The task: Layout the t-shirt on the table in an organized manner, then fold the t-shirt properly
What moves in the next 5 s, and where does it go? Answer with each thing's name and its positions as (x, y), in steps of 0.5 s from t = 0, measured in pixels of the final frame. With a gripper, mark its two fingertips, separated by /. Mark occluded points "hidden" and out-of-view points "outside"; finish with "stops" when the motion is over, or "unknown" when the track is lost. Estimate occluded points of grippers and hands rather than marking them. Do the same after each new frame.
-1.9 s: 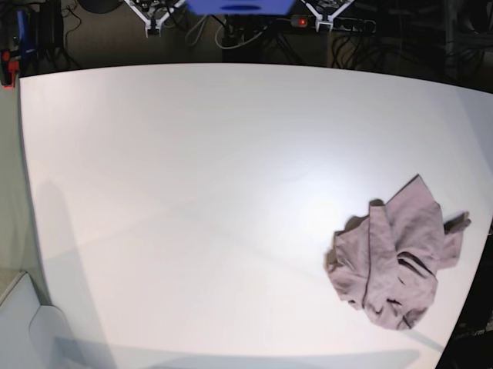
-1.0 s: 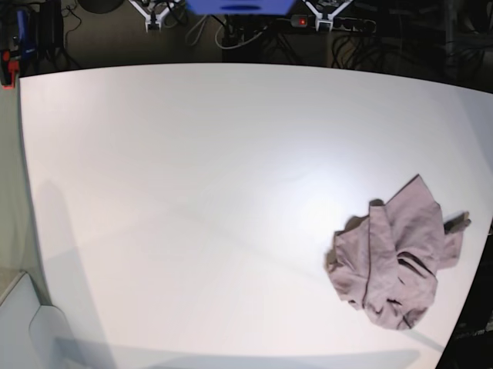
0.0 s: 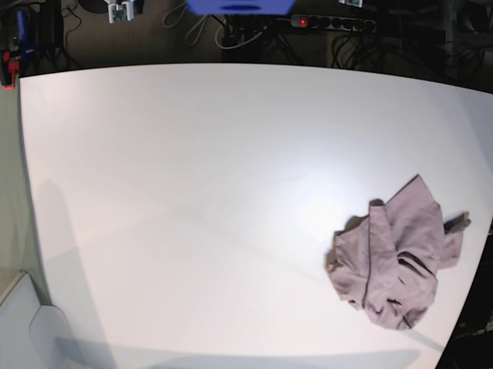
robot's left gripper: outside (375, 37)/(375, 37) (443, 70)/(443, 70) (443, 68)/(443, 68) (443, 69)/(443, 69) (448, 113)/(448, 113) (488, 175)/(488, 175) (475, 190)/(448, 211) (435, 193)/(407, 208) (425, 194)/(400, 208) (392, 190)/(391, 190)
robot's right gripper: (140, 13)/(139, 13) (150, 66)/(149, 66) (260, 144)/(259, 144) (348, 222)/(331, 231) (318, 273)/(299, 278) (329, 249)/(310, 255) (331, 235)/(312, 240) (331, 236)/(312, 242) (310, 233)/(291, 238) (304, 233)/(286, 238) (303, 237)/(284, 243)

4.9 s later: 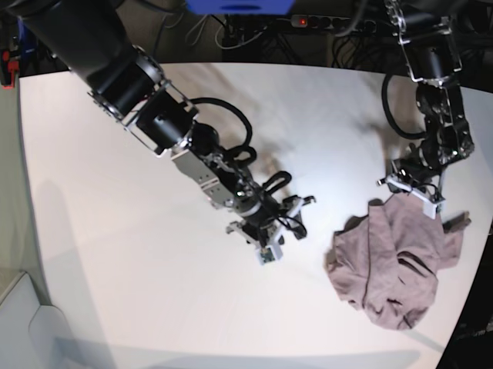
mauve t-shirt: (395, 258) (395, 258) (395, 258) (395, 258) (395, 258) (394, 250) (392, 219) (391, 194) (393, 188) (394, 187) (386, 187)
robot's left gripper: (391, 190)/(390, 190) (423, 183)/(420, 184) (437, 175)/(407, 192) (436, 184)/(408, 204) (413, 195)/(413, 195) (406, 186)/(406, 187) (388, 163)/(387, 163) (396, 120)/(396, 120) (413, 111)/(413, 111) stops
robot's right gripper: (303, 236)/(285, 241) (293, 241)/(274, 245) (294, 235)/(275, 239) (293, 230)/(274, 234) (288, 225)/(270, 229) (285, 226)/(267, 230) (267, 247)/(248, 252) (347, 225)/(328, 231) (332, 217)/(314, 221) (338, 215)/(319, 220) (343, 193)/(341, 194)

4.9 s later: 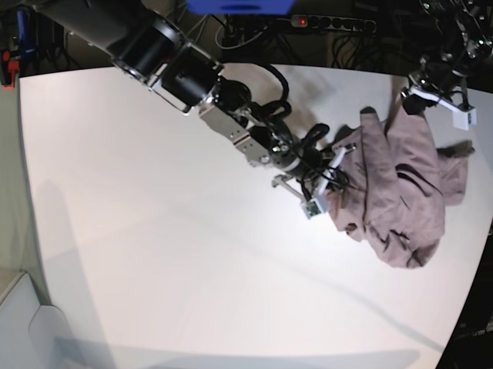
mauve t-shirt: (397, 183) (343, 204) (304, 215) (293, 212) (299, 213) (323, 215) (351, 218) (351, 208) stops
robot's left gripper: (409, 112)/(409, 112) (418, 118)/(417, 118) (445, 142)/(444, 142) (469, 147)/(468, 148) outside outside outside outside outside outside outside
robot's right gripper: (342, 187)/(340, 187) (287, 268)/(286, 269) (196, 312)/(194, 312) (158, 315)/(157, 315) (128, 321)/(127, 320) (175, 345)/(174, 344) (262, 342)/(257, 340) (271, 297)/(255, 293) (290, 207)/(275, 202) (312, 189)/(297, 186) (290, 184)/(275, 181)

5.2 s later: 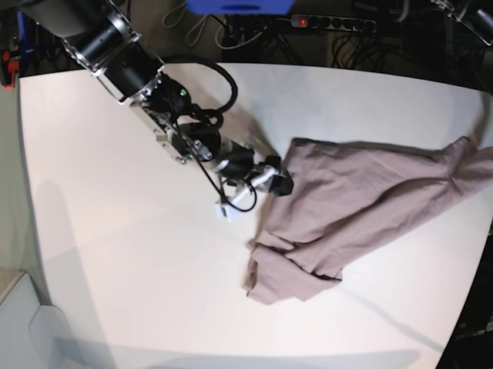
mauve t-shirt: (350, 208) (350, 208) (343, 211) (340, 206) (337, 200) (335, 197) (334, 199) (333, 200) (333, 206) (318, 207) (306, 215)
robot's right gripper: (288, 190)/(273, 186) (295, 196)/(293, 196) (305, 271)/(304, 272) (294, 243)/(293, 243) (312, 263)/(289, 262) (291, 181)/(270, 177) (303, 174)/(282, 168) (295, 183)/(294, 183) (246, 266)/(245, 267) (184, 277)/(183, 278) (154, 297)/(153, 297)

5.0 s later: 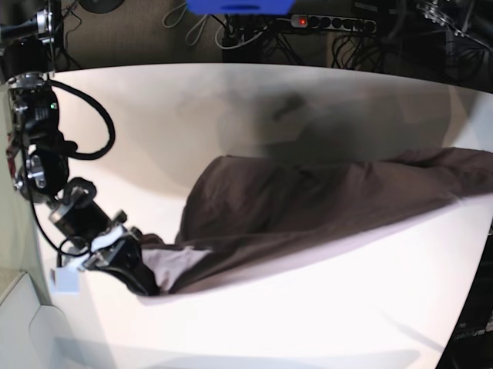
mauve t-shirt: (305, 213) (317, 243) (298, 308) (280, 295) (266, 233) (258, 218) (259, 216) (259, 213) (259, 211) (259, 211) (261, 206)
robot's left gripper: outside outside outside (471, 321)/(471, 321) (418, 200)/(417, 200) (407, 168)/(406, 168) (438, 172)/(425, 175) (440, 153)/(424, 153) (428, 134)/(411, 137) (370, 172)/(357, 173) (351, 172)/(351, 172)
robot's right gripper: (154, 292)/(153, 292) (169, 349)/(168, 349) outside (68, 299)/(68, 299) (92, 235)/(91, 235) (102, 176)/(102, 175) (117, 149)/(117, 148) (115, 134)/(114, 134) (106, 120)/(98, 119) (61, 127)/(53, 124) (67, 125)/(59, 122)

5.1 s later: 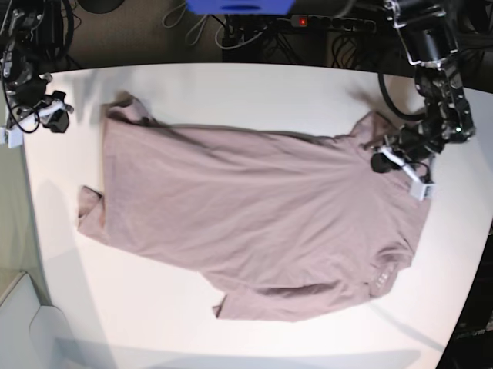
mauve t-shirt: (262, 204) (277, 193) (277, 193) (277, 193) (277, 193) (277, 193) (312, 187) (315, 186) stops
robot's left gripper: (376, 167)/(375, 167) (458, 177)/(458, 177) (394, 170)/(394, 170) (426, 159)/(425, 160) (429, 167)/(429, 167) (429, 169)/(429, 169) (429, 171)/(429, 171) (429, 201)/(429, 201) (353, 219)/(352, 219) (346, 200)/(346, 200) (344, 199)/(344, 199)
robot's right gripper: (66, 131)/(58, 128) (70, 158)/(62, 156) (102, 197)/(93, 195) (156, 164)/(147, 165) (126, 162)/(115, 160) (138, 157)/(128, 155) (242, 97)/(234, 108) (176, 132)/(166, 141) (185, 96)/(175, 104) (183, 85)/(173, 91) (188, 83)/(177, 90)

